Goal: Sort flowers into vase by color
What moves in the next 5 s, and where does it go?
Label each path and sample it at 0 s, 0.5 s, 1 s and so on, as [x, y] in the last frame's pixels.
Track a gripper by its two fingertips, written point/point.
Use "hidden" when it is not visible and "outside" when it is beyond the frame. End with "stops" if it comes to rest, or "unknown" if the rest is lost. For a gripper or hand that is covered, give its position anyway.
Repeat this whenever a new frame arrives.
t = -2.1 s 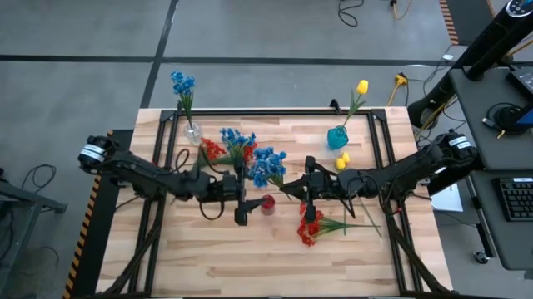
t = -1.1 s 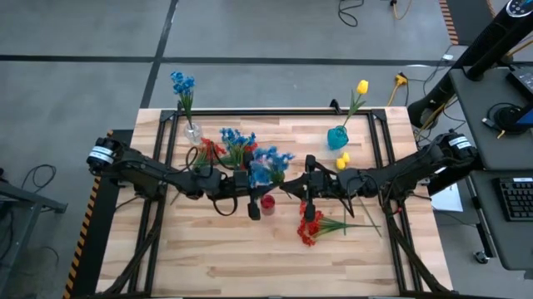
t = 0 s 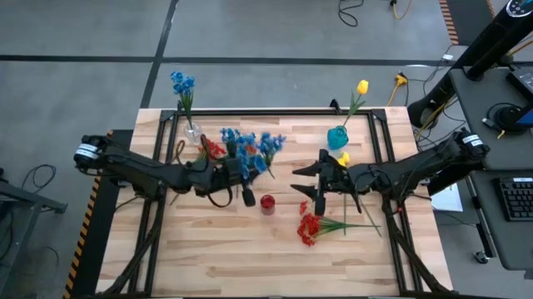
blue flower bunch: [260, 154] [217, 112] [203, 107] [189, 101] [176, 96] [178, 95] [179, 95] [178, 98] [180, 106] [187, 107] [194, 108]
robot's left gripper: [269, 161]/[269, 162] [223, 118]/[223, 119] [195, 110]/[196, 110] [181, 106]/[181, 106] [181, 104]/[182, 104] [184, 105]/[185, 105] [184, 105]/[185, 105] [182, 106]/[187, 106] [180, 110]/[191, 111] [176, 108]/[189, 110] [168, 103]/[182, 107]

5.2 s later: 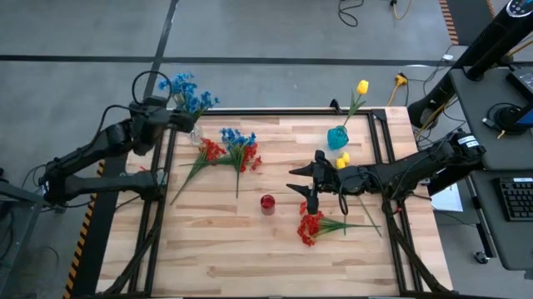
red flower bunch: [326, 225] [326, 225] [326, 225] [326, 225] [325, 225] [325, 225] [323, 223] [308, 214] [294, 206] [282, 196] [274, 189]
robot's left gripper: [166, 100]/[180, 104] [169, 98]/[182, 103] [190, 120]/[199, 129] [203, 148]/[211, 160] [212, 167]/[219, 181] stops
robot's right gripper: [286, 183]/[289, 172] [288, 189]/[289, 179] [309, 205]/[312, 196] [334, 234]/[334, 224] [333, 231]/[334, 220] [331, 232]/[332, 222] [331, 227]/[331, 226] [315, 219]/[315, 218] [291, 211]/[291, 210] [276, 199]/[276, 197] [267, 197]/[267, 195]

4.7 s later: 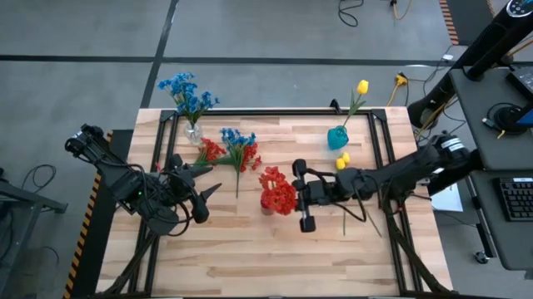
red flower bunch: [278, 192] [271, 187] [269, 187] [267, 188] [264, 190] [262, 192] [261, 196] stops
robot's right gripper: [271, 198]/[271, 196] [267, 194]/[266, 192] [267, 194]/[267, 192] [264, 195]/[264, 194] [261, 194]/[261, 192] [262, 198]/[262, 188] [271, 200]/[271, 184] [294, 193]/[296, 179] [337, 194]/[347, 185] [348, 192]/[358, 184] [352, 196]/[360, 189]

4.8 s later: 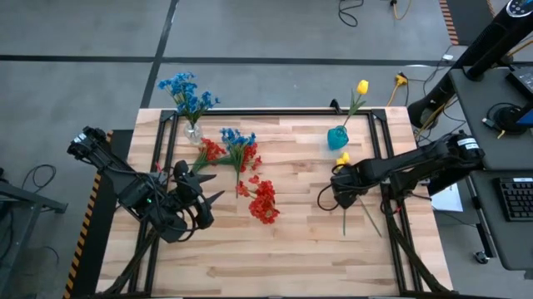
yellow tulip: [355, 191] [354, 191] [354, 190] [351, 181] [335, 154] [325, 123] [352, 105] [355, 98] [351, 98] [350, 100] [346, 110]
robot's right gripper: [350, 195]/[358, 188] [353, 197]/[360, 191] [354, 194]/[354, 194] [357, 186]/[357, 186] [330, 159]/[330, 159] [315, 132]/[315, 132] [346, 108]/[346, 107] [351, 99]/[351, 99] [348, 100]/[349, 100] [348, 103]/[348, 103] [346, 104]/[350, 102]

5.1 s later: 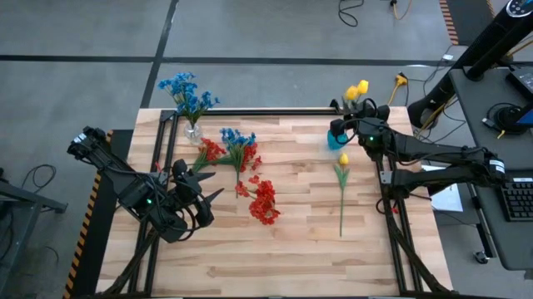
yellow tulip: [346, 113] [341, 114] [335, 115] stops
robot's left gripper: [216, 174]/[223, 188] [216, 174]/[224, 188] [221, 183]/[228, 196] [224, 197]/[231, 209] [221, 201]/[227, 209] [229, 198]/[234, 204] [229, 181]/[236, 187] [226, 178]/[230, 189] [222, 163]/[226, 174] [219, 157]/[222, 167] [221, 160]/[223, 168]
robot's right gripper: [345, 104]/[350, 102] [346, 106]/[356, 103] [343, 108]/[354, 103] [343, 108]/[353, 102] [337, 114]/[347, 107] [331, 118]/[340, 109] [324, 121]/[333, 112] [322, 121]/[332, 111] stops

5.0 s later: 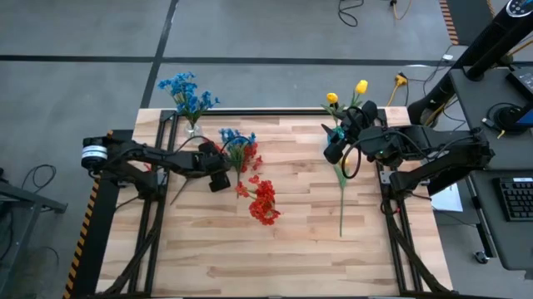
red flower bunch: [234, 159] [235, 159] [235, 159] [234, 163] [225, 160] [217, 148] [229, 129] [241, 114] [252, 116] [264, 118] [272, 118]
blue flower bunch: [237, 154] [237, 153] [236, 151] [232, 153] [222, 155] [221, 159] [221, 162] stops
robot's left gripper: [221, 160]/[223, 168] [222, 163]/[223, 165] [223, 162]/[223, 162] [223, 170]/[223, 170] [214, 168]/[214, 168] [200, 156]/[200, 156] [202, 139]/[202, 139] [231, 135]/[231, 135] [244, 136]/[244, 137] [249, 136]/[249, 136] [255, 136]/[255, 137]
robot's right gripper: [321, 125]/[330, 115] [321, 125]/[330, 115] [321, 125]/[330, 115] [321, 125]/[330, 115] [321, 125]/[330, 115] [321, 125]/[330, 115] [322, 132]/[330, 121] [311, 151]/[317, 138] [278, 158]/[284, 143] [266, 142]/[272, 125] [257, 143]/[264, 121]

